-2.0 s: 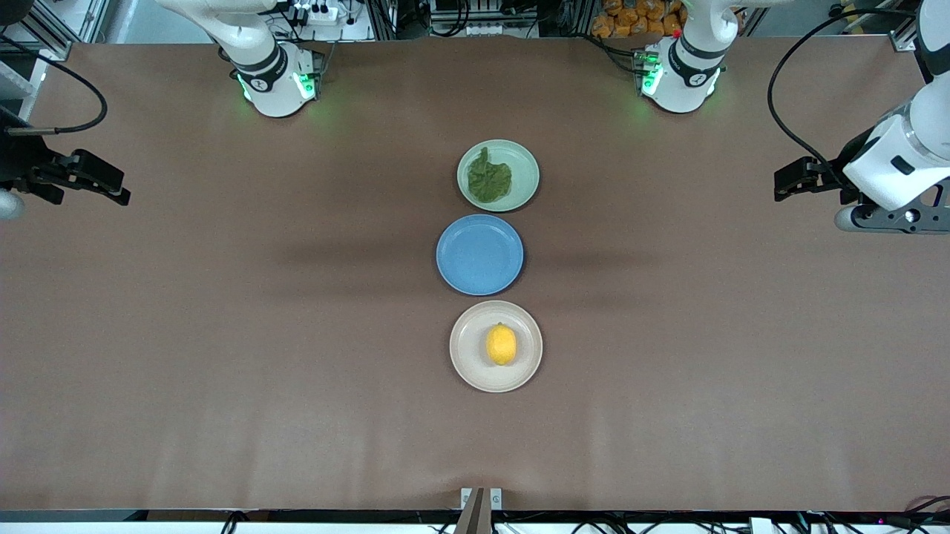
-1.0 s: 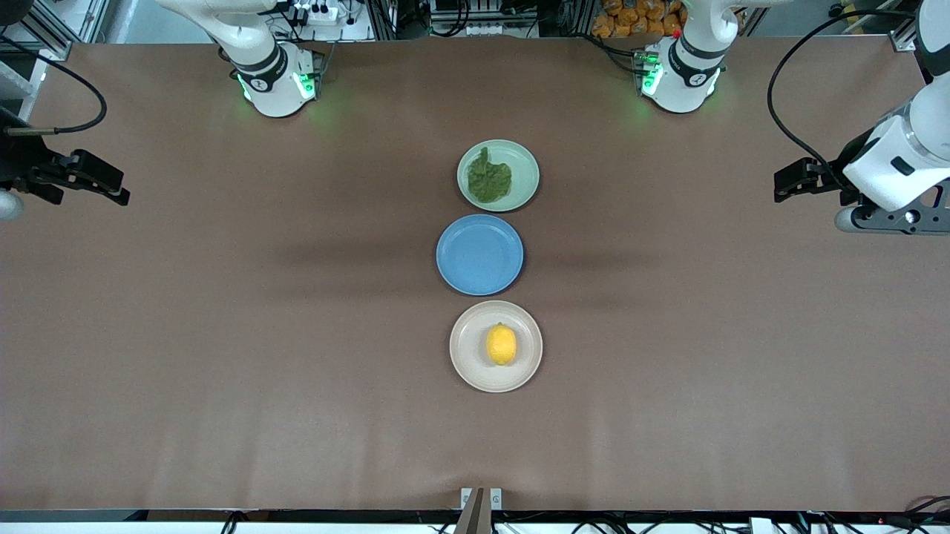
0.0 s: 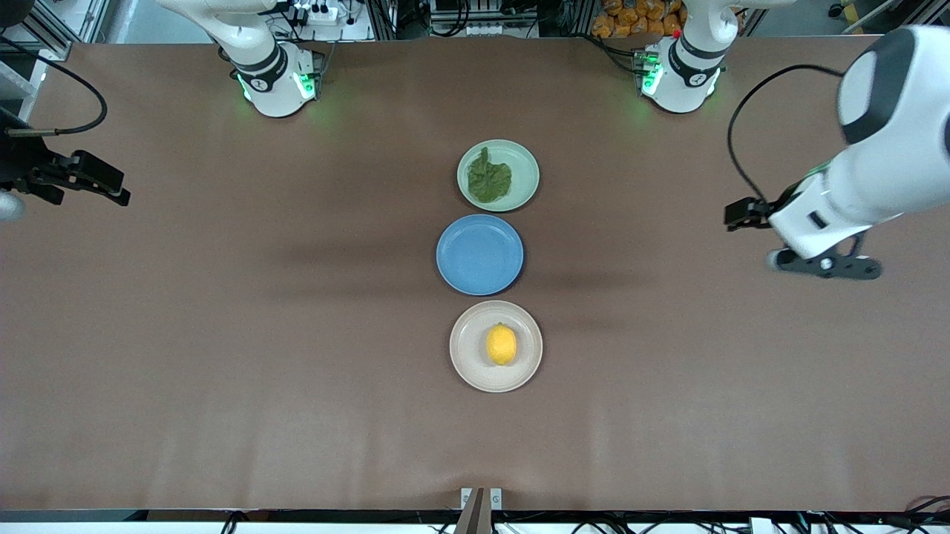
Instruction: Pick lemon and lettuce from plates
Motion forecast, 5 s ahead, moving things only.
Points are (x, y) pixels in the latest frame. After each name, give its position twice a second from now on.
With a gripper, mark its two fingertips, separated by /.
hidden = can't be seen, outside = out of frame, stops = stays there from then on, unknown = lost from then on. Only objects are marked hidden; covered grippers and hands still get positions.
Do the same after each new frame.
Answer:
robot's left gripper: (731, 227)/(787, 232) (664, 267)/(713, 276) (602, 289)/(649, 300) (546, 315)/(591, 321) (513, 333)/(556, 338) (493, 333)/(534, 339) (485, 335)/(524, 340) (478, 337)/(516, 342) (475, 337)/(512, 342) (478, 340)/(515, 344) (483, 343)/(510, 346)
robot's right gripper: (65, 200)/(126, 201) (86, 203)/(146, 202) (161, 204)/(216, 209) (237, 188)/(288, 202) (314, 192)/(357, 212) (391, 187)/(426, 209) (437, 183)/(467, 206) (464, 168)/(492, 189) (475, 156)/(503, 177) (473, 161)/(500, 183) (474, 163)/(501, 185)

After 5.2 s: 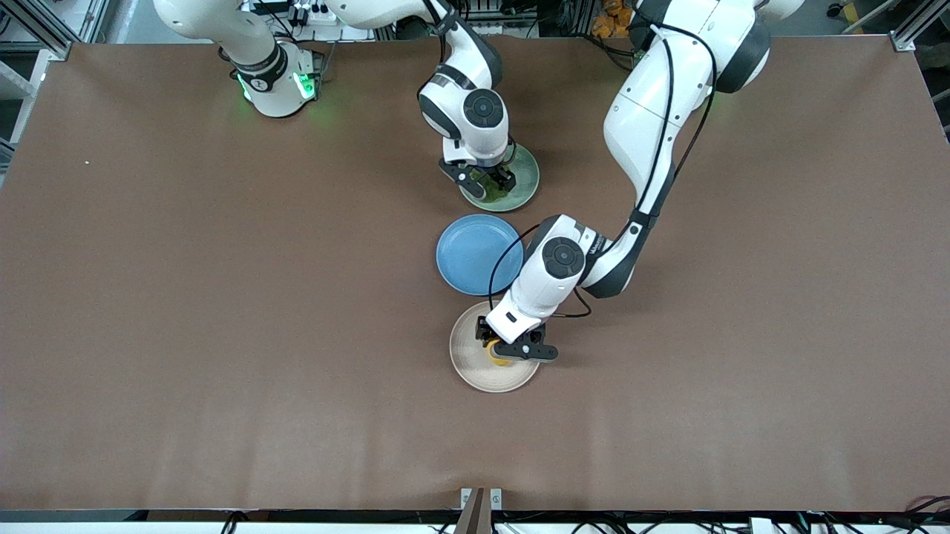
yellow lemon: (502, 344) (507, 342) (550, 332) (594, 321) (635, 315) (677, 311) (697, 313) stops
green lettuce leaf: (488, 178) (489, 178) (492, 180) (495, 182) (455, 214) (403, 253) (371, 273) (357, 276) (323, 288) (287, 296) (252, 303)
robot's left gripper: (484, 344)/(509, 346) (488, 343)/(514, 344) (521, 334)/(548, 333) (566, 328)/(595, 327) (644, 313)/(674, 312) (683, 308)/(712, 307) (680, 311)/(708, 310) (682, 318)/(709, 318) (678, 321)/(719, 321) (696, 313)/(740, 313) (717, 304)/(766, 304)
robot's right gripper: (475, 164)/(502, 186) (475, 165)/(501, 186) (491, 176)/(496, 181) (502, 184)/(503, 185) (478, 211)/(479, 212) (419, 254)/(420, 255) (372, 274)/(374, 275) (363, 272)/(364, 273) (330, 280)/(332, 281) (292, 291)/(294, 292) (266, 296)/(268, 297)

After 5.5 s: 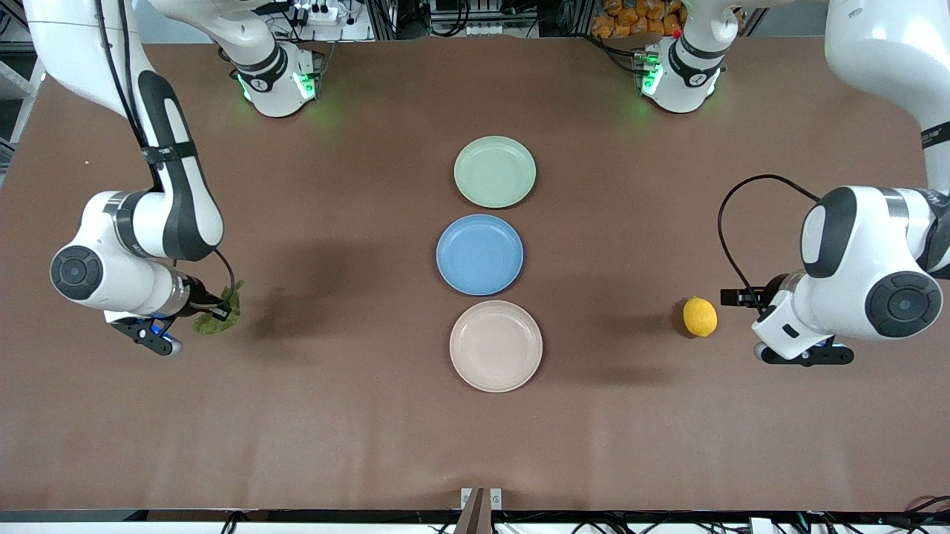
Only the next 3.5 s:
green lettuce leaf: (218, 310) (227, 318) (237, 326) stops
robot's left gripper: (730, 297)/(781, 296) (740, 282)/(791, 280) (758, 235)/(812, 233) (792, 186)/(852, 184) (810, 172)/(874, 169) (796, 178)/(857, 176) (790, 189)/(849, 186) (786, 189)/(845, 187)
robot's right gripper: (223, 305)/(225, 306) (236, 304)/(238, 305) (217, 306)/(235, 316) (184, 299)/(217, 316) (147, 284)/(191, 293) (122, 260)/(171, 264) (79, 238)/(135, 240) (70, 205)/(130, 203)

